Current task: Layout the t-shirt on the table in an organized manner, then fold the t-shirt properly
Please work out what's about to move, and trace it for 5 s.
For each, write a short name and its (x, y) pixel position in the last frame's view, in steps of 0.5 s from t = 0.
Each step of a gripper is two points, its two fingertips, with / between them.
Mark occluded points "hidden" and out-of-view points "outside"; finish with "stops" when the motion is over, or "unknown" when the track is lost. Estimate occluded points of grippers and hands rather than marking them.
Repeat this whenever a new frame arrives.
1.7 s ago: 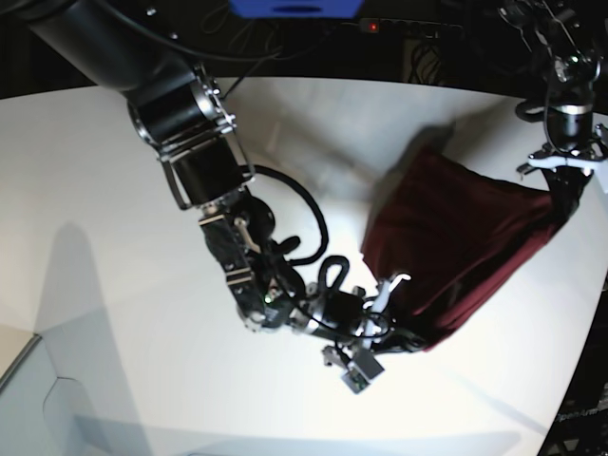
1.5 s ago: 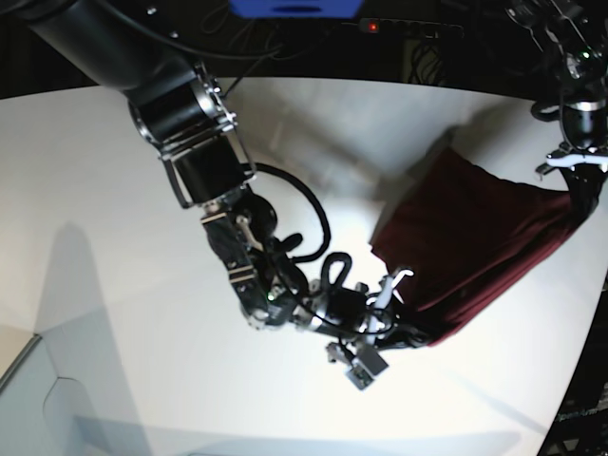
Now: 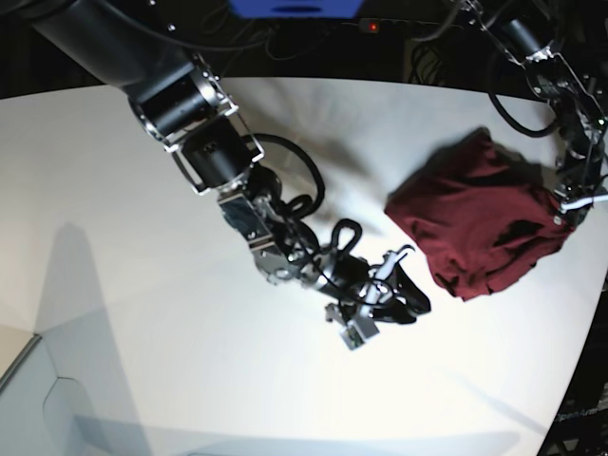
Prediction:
dark red t-shirt: (476, 218) (476, 218) (476, 218) (476, 218) (476, 218) (476, 218) (472, 214) (477, 190) (492, 159) stops
robot's left gripper: (572, 229)/(572, 229) (553, 230)/(552, 230) (557, 201)/(541, 219) (539, 165)/(506, 194) (563, 184)/(525, 211) (593, 292)/(543, 304) (520, 294)/(471, 294) (529, 262)/(481, 256) (553, 234)/(506, 232) (557, 249)/(510, 247) outside/(565, 236)
robot's right gripper: (428, 315)/(415, 324) (414, 261)/(402, 270) (399, 239)/(387, 247) (392, 238)/(380, 246) (359, 227)/(347, 235) (249, 218)/(237, 222) (338, 151)/(326, 160) (326, 151)/(314, 161) (352, 137)/(341, 149) (451, 105)/(441, 118) (461, 115)/(454, 125)

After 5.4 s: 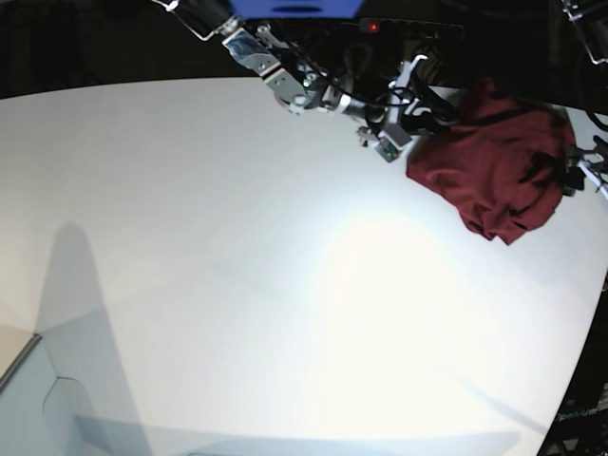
dark red t-shirt: (493, 161) (491, 161) (458, 169) (443, 169) (438, 170) (434, 175) (427, 185) (396, 209) (331, 222) (324, 225) (323, 226)
robot's left gripper: outside/(565, 194) (581, 194)/(536, 175) (536, 194)/(490, 172) (529, 196)/(482, 170) (557, 215)/(506, 192) (519, 194)/(471, 182) (488, 205)/(469, 200) (426, 257)/(421, 253) (332, 273)/(328, 267) (346, 299)/(322, 267) (390, 389)/(346, 352)
robot's right gripper: (460, 119)/(452, 129) (465, 116)/(458, 125) (445, 124)/(438, 133) (357, 207)/(347, 215) (334, 225)/(324, 231) (335, 213)/(325, 219) (280, 230)/(270, 235) (142, 231)/(132, 232) (127, 209)/(117, 211) stops

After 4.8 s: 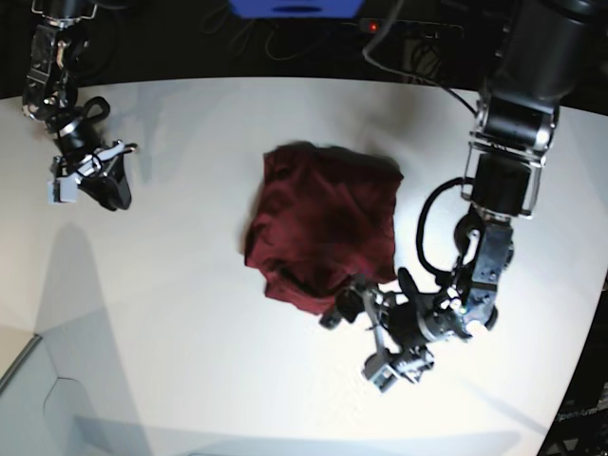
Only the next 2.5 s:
robot's left gripper: (363, 359)/(325, 320) (480, 357)/(433, 328) (583, 162)/(582, 162) (570, 44)/(570, 44) (489, 28)/(489, 28) (432, 11)/(432, 12)
robot's right gripper: (128, 210)/(118, 211) (127, 216)/(116, 218) (113, 172)/(111, 172) (107, 94)/(106, 94) (151, 27)/(150, 27) (174, 1)/(173, 1)

